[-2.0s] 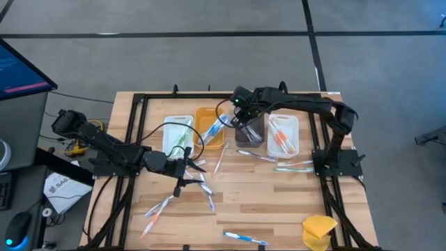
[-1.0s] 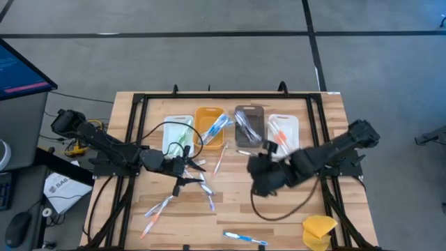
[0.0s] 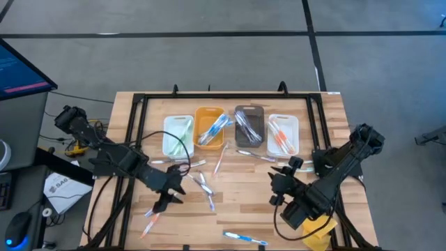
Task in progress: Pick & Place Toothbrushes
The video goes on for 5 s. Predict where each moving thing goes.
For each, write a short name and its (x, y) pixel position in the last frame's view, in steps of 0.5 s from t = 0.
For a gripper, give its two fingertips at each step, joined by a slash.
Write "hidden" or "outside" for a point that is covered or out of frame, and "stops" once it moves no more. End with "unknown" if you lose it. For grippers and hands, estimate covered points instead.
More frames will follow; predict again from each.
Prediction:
orange toothbrush: (155, 218) (155, 218) (155, 218) (155, 218) (155, 218) (155, 218) (157, 217) (157, 215) (161, 211) (170, 202) (187, 187)
robot's left gripper: (185, 194)/(183, 202) (172, 214)/(171, 222) (158, 214)/(160, 221) (153, 217)/(157, 223) (148, 214)/(152, 219) (150, 215)/(154, 220) (153, 216)/(157, 222) (153, 215)/(155, 217) (155, 216)/(155, 216) (168, 207)/(168, 207) (190, 188)/(190, 189)
robot's right gripper: (269, 172)/(271, 167) (265, 163)/(268, 158) (260, 151)/(262, 147) (255, 149)/(257, 144) (255, 151)/(257, 147) (255, 158)/(256, 153) (254, 157)/(255, 152) (250, 158)/(251, 153) (248, 162)/(249, 157) (243, 174)/(243, 168) (227, 182)/(226, 177)

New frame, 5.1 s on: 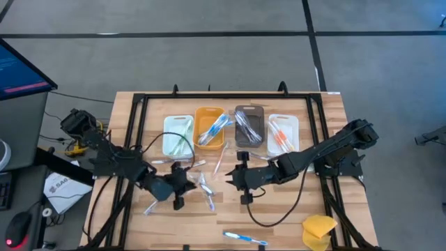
orange toothbrush: (192, 183) (205, 175) (209, 169) (210, 164) (210, 162) (210, 162) (211, 162) (216, 163) (227, 165) (239, 162) (249, 156)
robot's left gripper: (196, 186)/(196, 186) (209, 174)/(209, 174) (211, 172)/(211, 172) (213, 165)/(213, 165) (214, 163)/(214, 164) (214, 163)/(214, 164) (214, 164)/(214, 169) (214, 162)/(215, 172) stops
robot's right gripper: (226, 181)/(226, 176) (221, 182)/(221, 177) (214, 173)/(214, 167) (211, 169)/(212, 164) (210, 162)/(210, 157) (209, 162)/(209, 161) (210, 163)/(210, 162) (215, 164)/(215, 163) (225, 168)/(225, 168) (237, 166)/(237, 166) (247, 157)/(247, 157)

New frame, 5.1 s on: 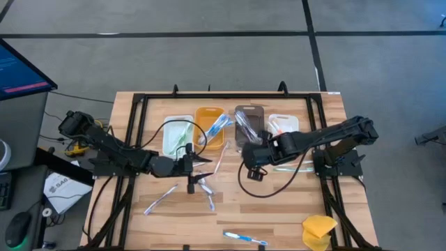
orange toothbrush: (250, 155) (263, 147) (276, 140) (284, 135) (283, 134) (282, 134) (284, 133) (284, 133) stops
robot's right gripper: (249, 155)/(249, 155) (261, 147)/(261, 147) (277, 135)/(277, 135) (287, 127)/(287, 127) (285, 129)/(285, 129) (281, 129)/(281, 129) (278, 130)/(278, 130) (279, 131)/(279, 131) (280, 131)/(281, 131) (280, 131)/(281, 131) (276, 134)/(276, 134)

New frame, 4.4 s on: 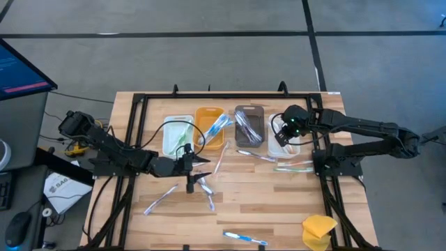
robot's right gripper: (280, 131)/(281, 131) (278, 134)/(278, 134) (275, 133)/(277, 132) (275, 133)/(277, 131) (275, 133)/(277, 130) (275, 133)/(278, 131) (274, 130)/(277, 127) (271, 131)/(273, 128) (268, 150)/(269, 145) (259, 163)/(258, 159) (255, 166)/(255, 162)

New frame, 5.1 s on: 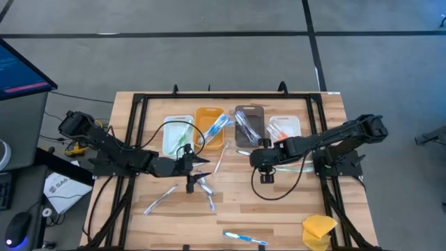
robot's right gripper: (256, 166)/(255, 162) (256, 165)/(257, 161) (258, 160)/(259, 156) (259, 158)/(260, 155) (259, 158)/(260, 154) (259, 157)/(260, 153) (260, 156)/(261, 153) (258, 159)/(259, 155) (260, 161)/(261, 158) (259, 160)/(259, 160) (257, 164)/(257, 164)

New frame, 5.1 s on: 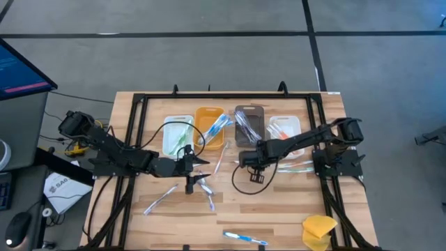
purple toothbrush: (254, 163) (250, 167) (249, 162) (251, 153) (252, 145) (250, 137) (247, 130) (246, 123) (247, 123) (247, 127) (247, 127)
robot's right gripper: (255, 164)/(255, 164) (253, 166)/(253, 166) (254, 161)/(254, 161) (257, 152)/(257, 152) (259, 141)/(259, 141) (262, 129)/(262, 128) (252, 126)/(252, 126) (249, 126)/(249, 126) (250, 125)/(250, 125) (249, 128)/(249, 128) (250, 129)/(250, 129)

